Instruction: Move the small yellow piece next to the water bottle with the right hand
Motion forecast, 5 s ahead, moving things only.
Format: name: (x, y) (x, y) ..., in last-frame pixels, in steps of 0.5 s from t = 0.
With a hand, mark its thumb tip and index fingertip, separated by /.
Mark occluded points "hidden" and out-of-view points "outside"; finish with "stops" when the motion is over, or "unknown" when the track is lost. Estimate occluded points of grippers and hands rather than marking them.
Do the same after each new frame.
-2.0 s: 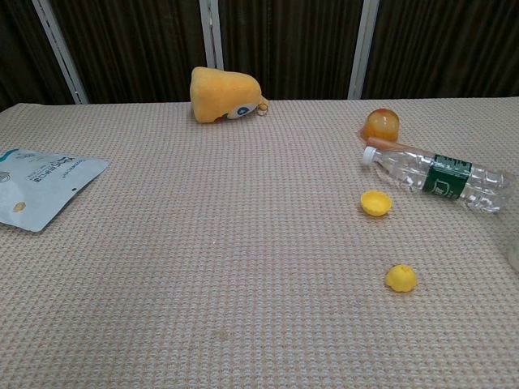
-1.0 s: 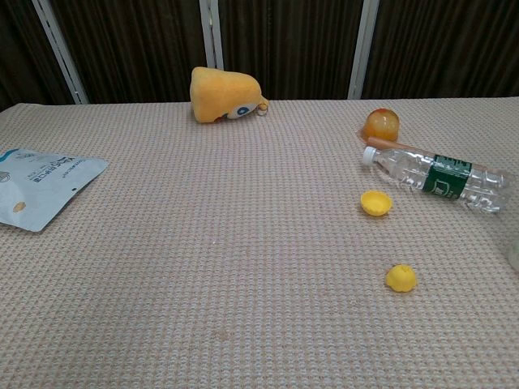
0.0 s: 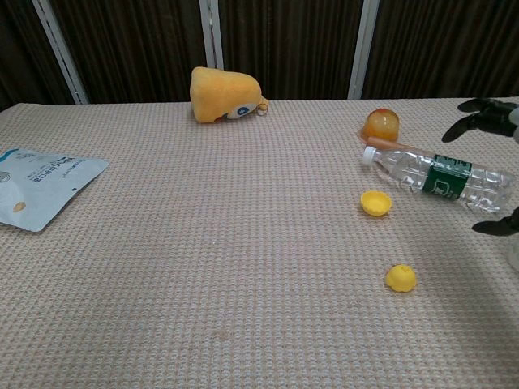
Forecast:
small yellow dome piece: (401, 278) (401, 278) (401, 278) (401, 278) (401, 278) (401, 278) (401, 278) (400, 269) (382, 233) (351, 211) (340, 200)
right hand: (474, 228)/(444, 140) (447, 260)/(427, 194) (428, 277)/(411, 220) (417, 289)/(402, 237) (409, 296)/(396, 248) (406, 296)/(398, 258) (405, 295)/(399, 262) (404, 285)/(398, 253) (386, 250)/(381, 219) (356, 226)/(349, 198) (345, 213)/(338, 187)

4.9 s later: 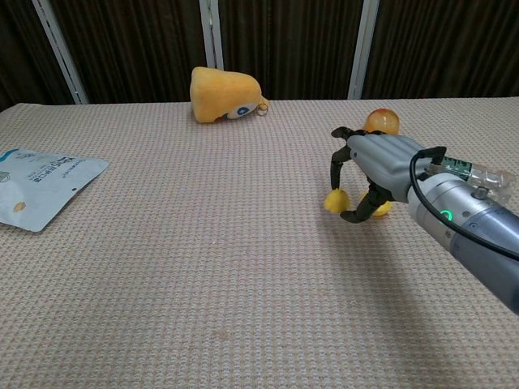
small yellow dome piece: (337, 201) (354, 194) (359, 196) (366, 195) (374, 189) (381, 188) (388, 179) (386, 179) (388, 180) (395, 185) (394, 184)
small yellow bowl: (375, 203) (375, 203) (375, 202) (377, 197) (380, 194) (382, 191) (382, 190) (382, 190) (383, 190) (389, 190) (384, 190)
right hand: (341, 215)/(335, 188) (359, 207)/(352, 181) (363, 209)/(357, 184) (370, 208)/(364, 183) (377, 202)/(372, 178) (384, 200)/(379, 176) (392, 191)/(386, 168) (391, 191)/(385, 168) (391, 192)/(386, 169) (398, 196)/(392, 173) (398, 196)/(391, 173)

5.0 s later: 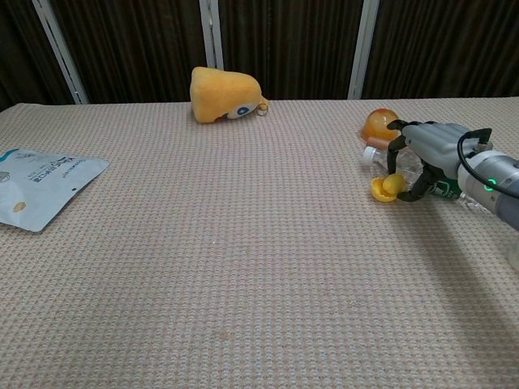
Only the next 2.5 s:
small yellow dome piece: (394, 184) (389, 183) (385, 183) stops
right hand: (398, 196)/(392, 173) (393, 195)/(386, 172) (390, 195)/(383, 172) (390, 196)/(381, 173) (396, 191)/(382, 164) (440, 186)/(404, 118)

